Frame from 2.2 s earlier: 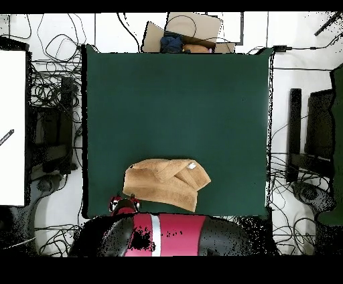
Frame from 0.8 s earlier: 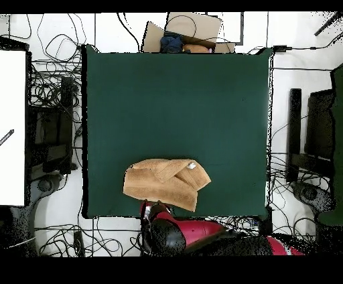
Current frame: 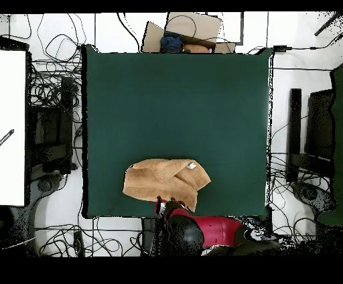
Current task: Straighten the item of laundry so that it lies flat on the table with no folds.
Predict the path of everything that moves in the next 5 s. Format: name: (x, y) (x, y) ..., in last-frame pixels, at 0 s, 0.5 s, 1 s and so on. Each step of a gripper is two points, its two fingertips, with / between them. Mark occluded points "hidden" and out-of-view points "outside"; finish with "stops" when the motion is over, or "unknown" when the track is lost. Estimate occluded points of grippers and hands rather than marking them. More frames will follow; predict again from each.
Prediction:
gripper: (161, 196)/(171, 196) (165, 193)/(174, 193) (167, 190)/(176, 190) (169, 182)/(178, 182) (174, 172)/(184, 171) (176, 168)/(186, 167) (178, 177)/(188, 175) (176, 183)/(185, 181) (177, 185)/(186, 184) stops

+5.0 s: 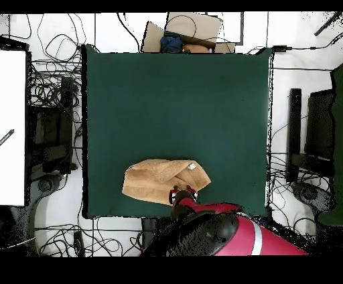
gripper: (176, 186)/(186, 185) (175, 186)/(184, 186) (171, 189)/(181, 189) (165, 195)/(175, 195) (158, 203)/(168, 203) (155, 207)/(165, 208) (153, 209)/(163, 209) stops

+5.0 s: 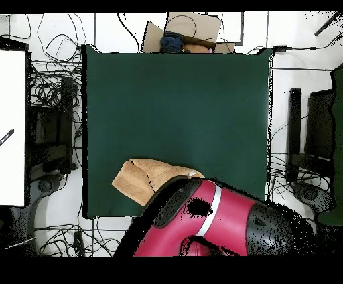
gripper: (152, 208)/(161, 209) (152, 208)/(161, 209) (151, 207)/(161, 208) (148, 201)/(158, 202) (147, 198)/(157, 199) (145, 198)/(155, 198) (144, 197)/(153, 198) (145, 192)/(154, 192) (147, 186)/(156, 186) (148, 182)/(158, 183) (148, 181)/(157, 182)

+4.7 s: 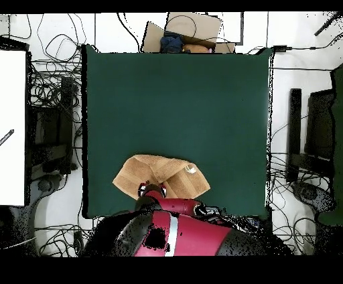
gripper: (149, 181)/(158, 182) (147, 181)/(156, 181) (147, 179)/(156, 180) (145, 176)/(154, 176) (142, 170)/(152, 169) (141, 153)/(151, 153) (141, 148)/(151, 148) (148, 155)/(157, 155) (150, 157)/(160, 156) (150, 157)/(160, 156) (154, 158)/(163, 157)

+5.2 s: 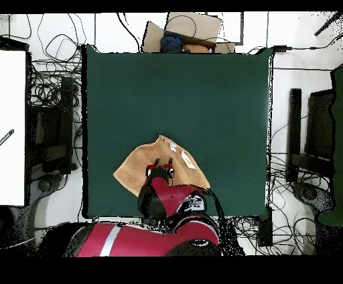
gripper: (159, 159)/(168, 158) (165, 150)/(175, 149) (166, 140)/(175, 139) (165, 135)/(174, 134) (165, 132)/(171, 131) (168, 131)/(168, 131) (169, 131)/(169, 131) (168, 130)/(168, 130) stops

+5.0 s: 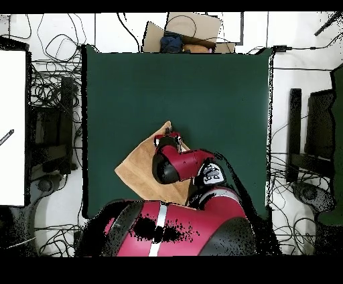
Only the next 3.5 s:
tan towel: (165, 171) (166, 157) (166, 140) (167, 126) stops
gripper: (169, 128)/(169, 128) (171, 115)/(171, 115) (173, 88)/(173, 88) (170, 78)/(179, 77) (170, 77)/(180, 76) (170, 75)/(180, 75) (171, 68)/(181, 68) (163, 61)/(174, 59)

